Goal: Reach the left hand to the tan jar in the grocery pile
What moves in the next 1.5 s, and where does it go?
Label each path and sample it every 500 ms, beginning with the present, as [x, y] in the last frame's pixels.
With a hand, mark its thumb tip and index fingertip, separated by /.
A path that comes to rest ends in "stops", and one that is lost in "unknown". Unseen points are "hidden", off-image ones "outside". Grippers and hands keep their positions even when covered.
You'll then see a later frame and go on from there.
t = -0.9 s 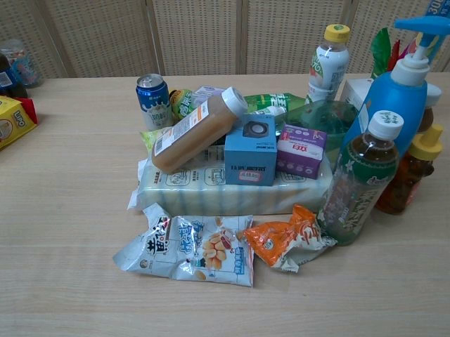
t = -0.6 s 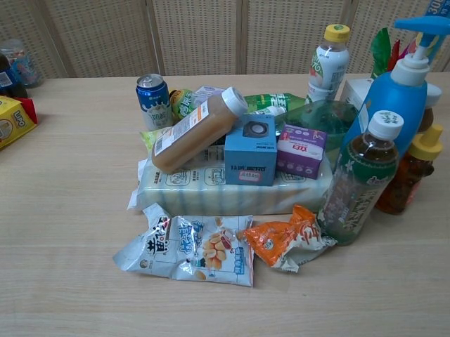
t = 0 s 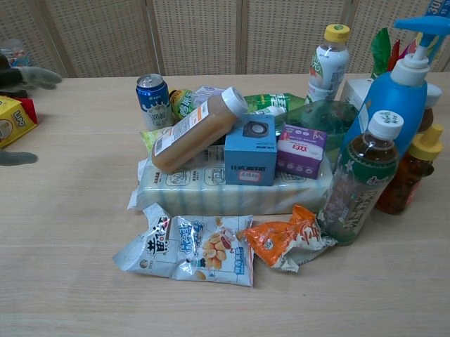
tan jar with white cap: [198, 131] [198, 131] [198, 131] [166, 95]
five-fingered robot hand: [37, 158]/[62, 79] [167, 159]/[180, 100] [208, 159]/[205, 103] [187, 119]/[174, 64]

